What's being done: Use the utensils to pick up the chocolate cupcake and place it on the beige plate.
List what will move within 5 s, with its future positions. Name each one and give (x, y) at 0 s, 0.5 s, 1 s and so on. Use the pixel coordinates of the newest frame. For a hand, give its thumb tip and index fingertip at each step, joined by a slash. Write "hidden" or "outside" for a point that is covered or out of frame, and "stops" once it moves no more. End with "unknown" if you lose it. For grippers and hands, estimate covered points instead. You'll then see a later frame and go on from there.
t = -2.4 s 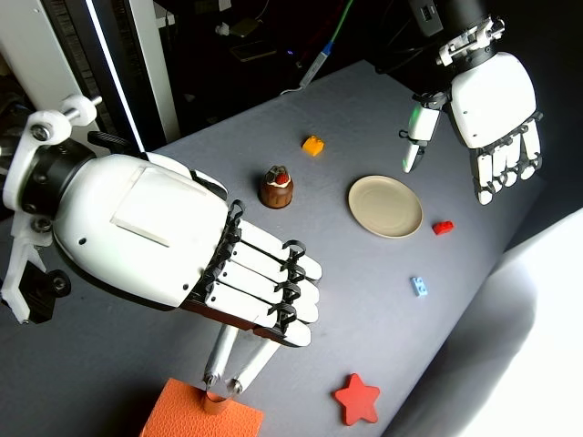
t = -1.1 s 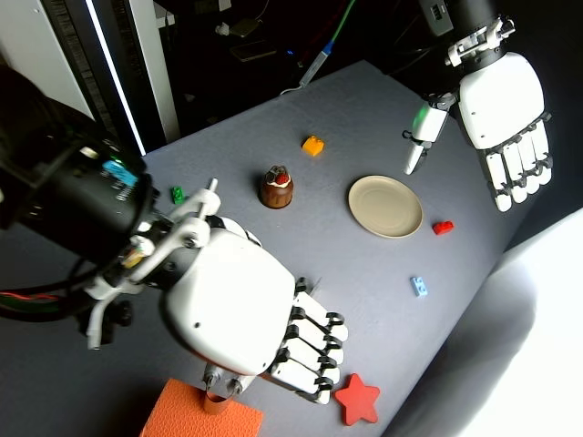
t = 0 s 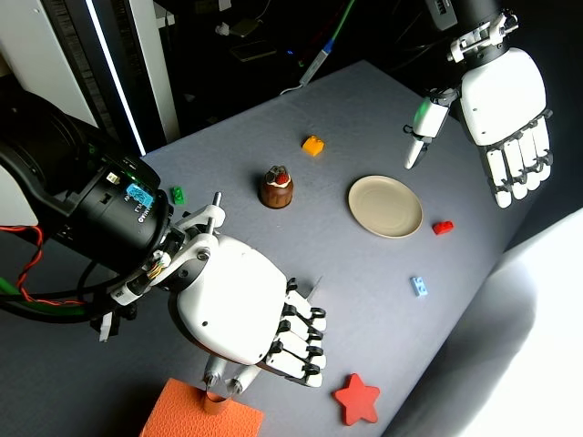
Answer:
left robot hand: (248, 264)/(322, 326) (244, 271)/(321, 333) (240, 278)/(320, 341) (241, 281)/(321, 341) (242, 283)/(321, 341) (242, 286)/(320, 342) (242, 288)/(318, 342) (241, 290)/(316, 342) (242, 292)/(311, 343) (242, 294)/(305, 344) (243, 296)/(299, 342)

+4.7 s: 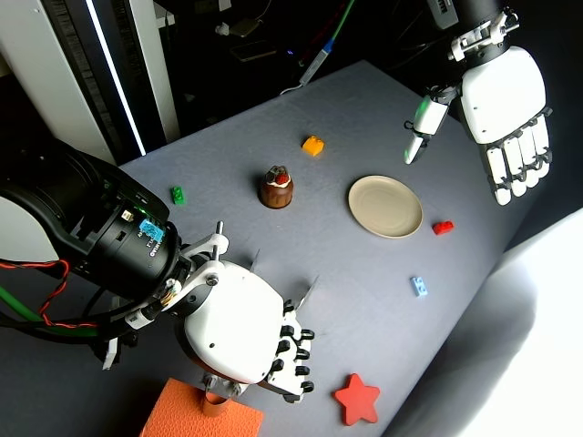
metal tongs: (253, 331) (253, 332) (253, 332) (252, 332) (252, 331) (251, 328) (250, 323) (250, 319) (259, 288) (270, 227) (277, 198)
left robot hand: (242, 295)/(303, 344) (243, 297)/(296, 341) (244, 297)/(293, 339) (246, 296)/(290, 335) (247, 295)/(286, 332) (249, 291)/(286, 327) (250, 286)/(286, 321) (251, 280)/(287, 315) (254, 246)/(292, 278) (257, 204)/(301, 225) (259, 188)/(305, 201)

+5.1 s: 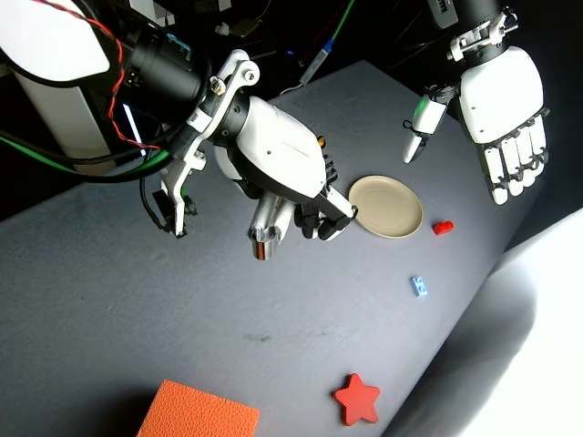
metal tongs: (278, 196) (277, 193) (273, 200) (275, 206) (275, 208) (275, 208) (273, 211) (272, 213) (271, 216) (271, 218) (271, 221)
left robot hand: (260, 187)/(305, 199) (260, 185)/(303, 197) (256, 191)/(298, 203) (257, 195)/(300, 208) (257, 197)/(301, 209) (257, 197)/(301, 209) (255, 200)/(299, 212) (253, 204)/(296, 215) (252, 206)/(294, 218) (252, 208)/(296, 220) (251, 211)/(295, 222)

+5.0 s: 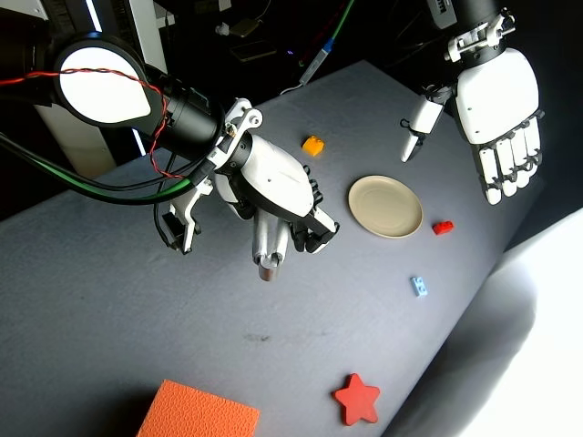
metal tongs: (271, 221) (273, 218) (276, 216) (275, 217) (275, 216) (276, 213) (276, 211) (277, 209) (278, 207) (295, 212) (321, 210)
chocolate cupcake: hidden hidden (276, 188) hidden hidden hidden hidden hidden hidden (337, 204) (356, 197)
left robot hand: (251, 211)/(294, 222) (253, 210)/(297, 220) (256, 208)/(300, 218) (254, 212)/(297, 220) (254, 213)/(296, 220) (255, 214)/(296, 219) (255, 213)/(295, 218) (258, 208)/(296, 217) (262, 202)/(296, 217) (281, 201)/(314, 223) (309, 198)/(340, 221)

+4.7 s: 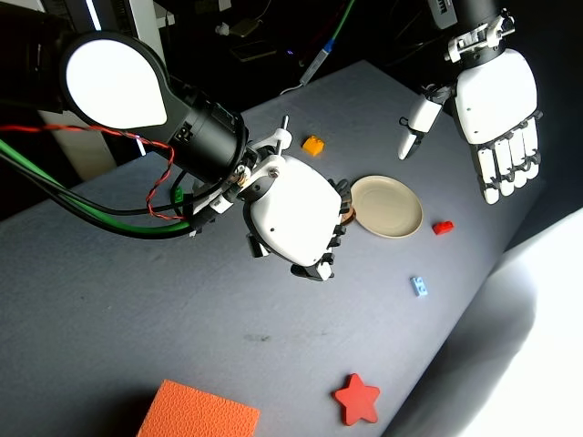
metal tongs: (302, 214) (335, 207) (350, 205) (353, 208) (349, 212) (344, 204) (313, 213) (282, 223) (264, 228) (254, 242) (246, 270)
chocolate cupcake: (337, 204) (369, 192) (381, 187) (380, 190) (376, 206) stops
left robot hand: (288, 200)/(321, 225) (323, 196)/(353, 219) (340, 195)/(368, 217) (342, 198)/(369, 218) (337, 202)/(369, 222) (333, 190)/(369, 211) (306, 196)/(338, 213) (279, 202)/(307, 214) (263, 204)/(290, 215) (257, 202)/(299, 225) (255, 196)/(328, 251)

